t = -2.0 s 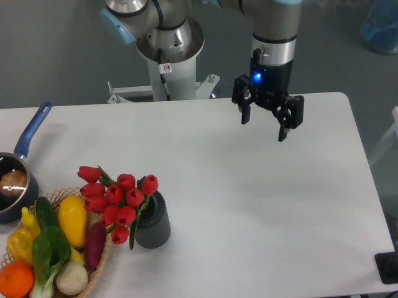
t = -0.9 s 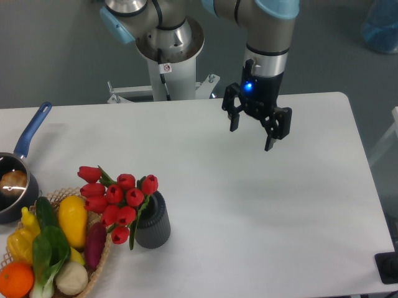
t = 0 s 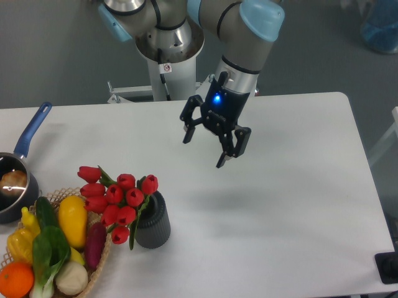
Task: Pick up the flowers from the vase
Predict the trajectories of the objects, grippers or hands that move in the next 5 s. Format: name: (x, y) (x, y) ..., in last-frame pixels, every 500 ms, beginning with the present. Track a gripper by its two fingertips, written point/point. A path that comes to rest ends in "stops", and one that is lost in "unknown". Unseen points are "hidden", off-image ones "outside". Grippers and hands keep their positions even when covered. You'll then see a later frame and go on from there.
gripper: (217, 165)/(187, 142) (192, 174)/(162, 150) (175, 186)/(145, 158) (181, 199)/(151, 170) (175, 210)/(147, 180) (164, 211)/(137, 180) (155, 216)/(130, 184) (151, 217)/(128, 186) (146, 214)/(128, 192) (142, 211)/(131, 197) (140, 208)/(132, 198)

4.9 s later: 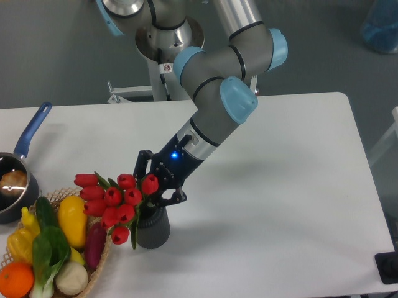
red tulip bouquet: (121, 204) (121, 203) (121, 203) (120, 201) (123, 195) (125, 184) (129, 173) (137, 162) (149, 149) (160, 141) (172, 133)
gripper: (142, 210)/(131, 196) (141, 208)/(133, 198) (141, 208)/(134, 197) (137, 206)/(129, 196) (140, 203)/(132, 192) (140, 193)/(132, 183) (139, 186)/(131, 175) (147, 176)/(138, 165) (160, 167)/(149, 155) (167, 155)/(156, 144) (179, 147)/(167, 136)

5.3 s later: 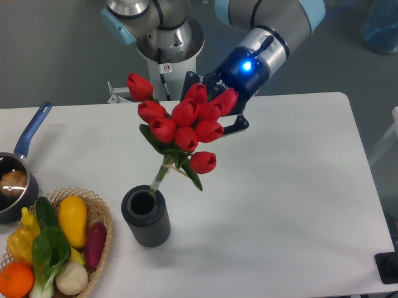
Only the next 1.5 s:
red tulip bouquet: (178, 129) (205, 131) (243, 138) (252, 143)
gripper: (186, 146)/(173, 135) (216, 150)/(203, 139) (250, 154)/(236, 145) (259, 157)/(246, 149)

